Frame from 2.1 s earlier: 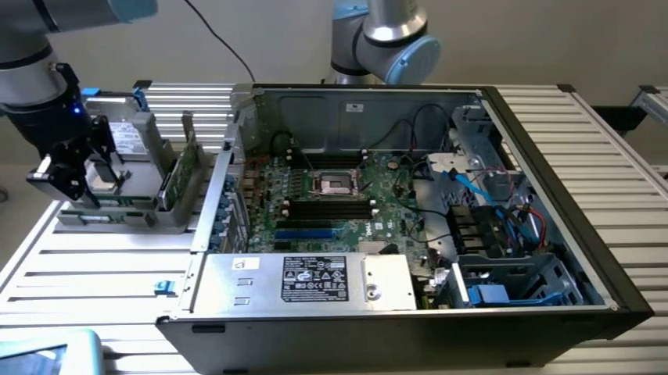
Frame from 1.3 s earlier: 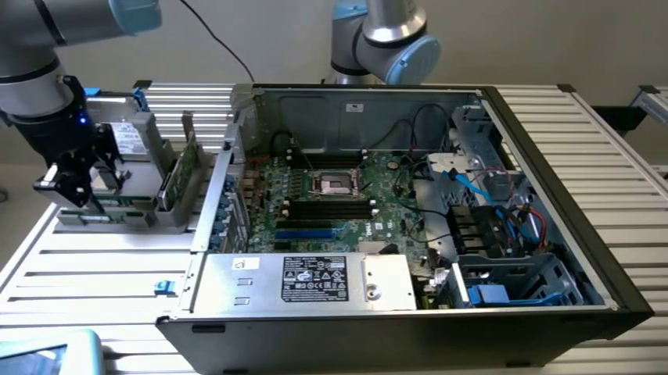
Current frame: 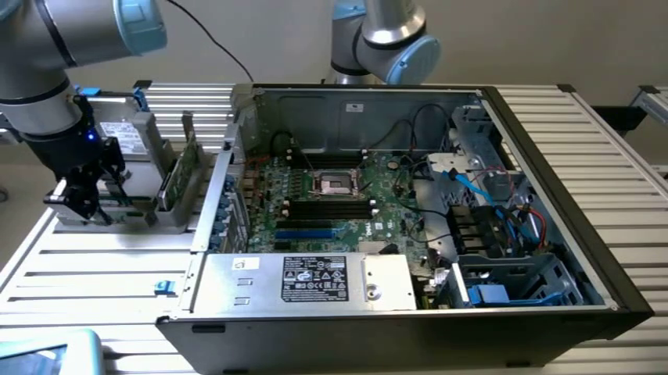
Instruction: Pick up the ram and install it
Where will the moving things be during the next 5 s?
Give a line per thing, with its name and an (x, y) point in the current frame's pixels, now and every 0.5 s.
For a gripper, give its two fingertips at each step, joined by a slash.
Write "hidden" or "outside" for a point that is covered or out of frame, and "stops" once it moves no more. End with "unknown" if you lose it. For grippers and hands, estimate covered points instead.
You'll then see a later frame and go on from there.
green RAM stick: (106, 219) (106, 219) (106, 219) (106, 219) (106, 219) (106, 219) (106, 218) (104, 215) (102, 211) (99, 208) (96, 204)
gripper: (119, 199)/(103, 223) (121, 203)/(106, 227) (122, 206)/(107, 229) (120, 208)/(108, 228) (119, 209)/(107, 227) (119, 211)/(109, 226) (117, 214)/(111, 222) (114, 215)/(112, 218) (113, 212)/(112, 214) (112, 207)/(110, 209) (110, 204)/(109, 206)

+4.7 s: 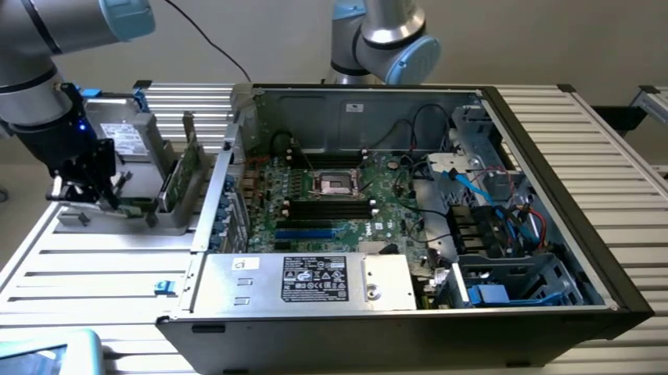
green RAM stick: (98, 206) (95, 203) (88, 194) (81, 183) (74, 173) (68, 162) (64, 153) (61, 147) (67, 143) (76, 137) (85, 130)
gripper: (111, 206)/(110, 208) (109, 201)/(108, 204) (104, 192)/(102, 194) (98, 182)/(96, 184) (92, 172)/(90, 174) (85, 162)/(84, 164) (78, 150)/(77, 153) (78, 145)/(77, 147) (86, 141)/(84, 143) (94, 136)/(92, 138) (102, 128)/(101, 130)

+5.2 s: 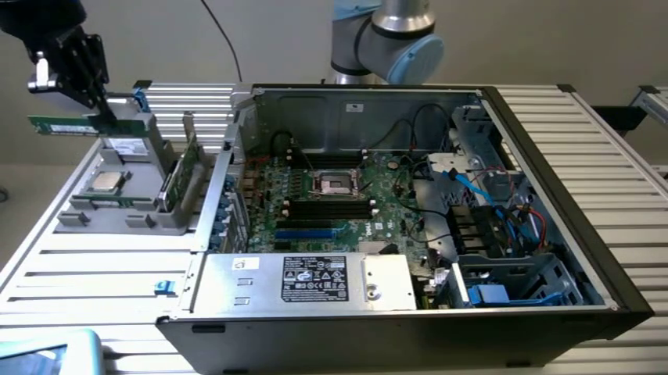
green RAM stick: (89, 127) (91, 124) (93, 120) (105, 117) (118, 114) (131, 111) (148, 107) (163, 104) (177, 103) (194, 104) (212, 104)
gripper: (106, 125)/(105, 127) (113, 118)/(112, 120) (113, 118)/(112, 120) (123, 117)/(122, 119) (136, 114)/(135, 116) (151, 109)/(150, 111) (168, 105)/(167, 107) (181, 102)/(181, 104) (196, 101)/(195, 103) (212, 100)/(212, 102) (230, 100)/(230, 102)

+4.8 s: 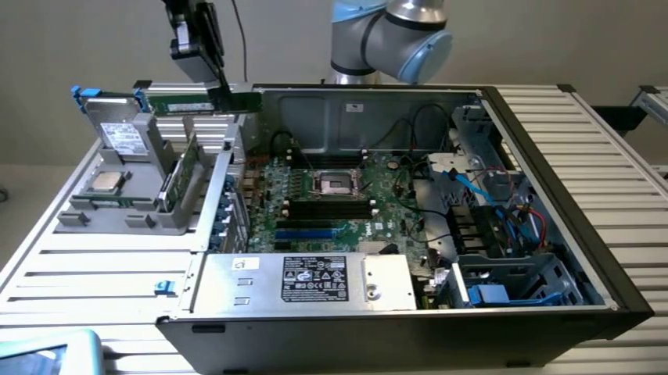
green RAM stick: (205, 104) (224, 104) (243, 104) (261, 104) (280, 104) (299, 105) (317, 106) (335, 108) (339, 110) stops
gripper: (222, 100)/(222, 102) (241, 100)/(241, 102) (260, 100)/(260, 102) (278, 100)/(278, 102) (297, 100)/(297, 102) (315, 100)/(316, 102) (333, 102)/(334, 104) (351, 104)/(352, 106) (358, 108)/(358, 110) stops

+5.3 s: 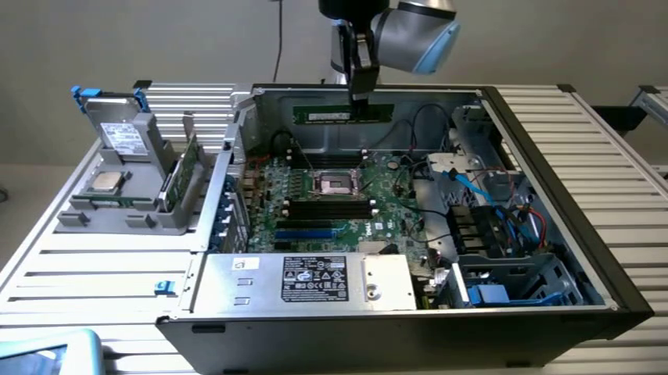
green RAM stick: (343, 114) (343, 114) (341, 116) (340, 118) (339, 119) (339, 119) (339, 120) (339, 121) (338, 124) (337, 130) (336, 137)
gripper: (358, 110)/(358, 112) (357, 111)/(358, 112) (355, 112)/(356, 114) (353, 116)/(354, 117) (353, 116)/(354, 117) (353, 116)/(354, 117) (352, 116)/(353, 118) (353, 117)/(354, 119) (353, 120)/(353, 122) (350, 127)/(351, 129) (349, 135)/(350, 137)

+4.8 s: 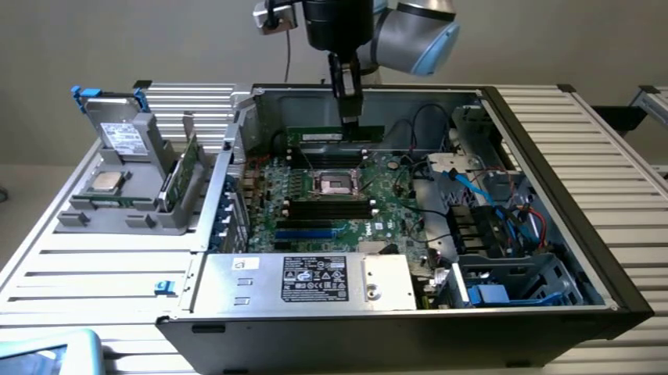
green RAM stick: (336, 134) (335, 142) (335, 149) (335, 153) (335, 157) (335, 163) (335, 168) (335, 174) (335, 179) (334, 183) (334, 188)
gripper: (350, 132)/(350, 134) (349, 139)/(350, 141) (349, 146)/(349, 148) (349, 151)/(349, 153) (348, 154)/(348, 156) (348, 159)/(348, 161) (348, 165)/(348, 167) (347, 171)/(348, 173) (347, 176)/(347, 178) (347, 180)/(347, 182) (346, 184)/(347, 186)

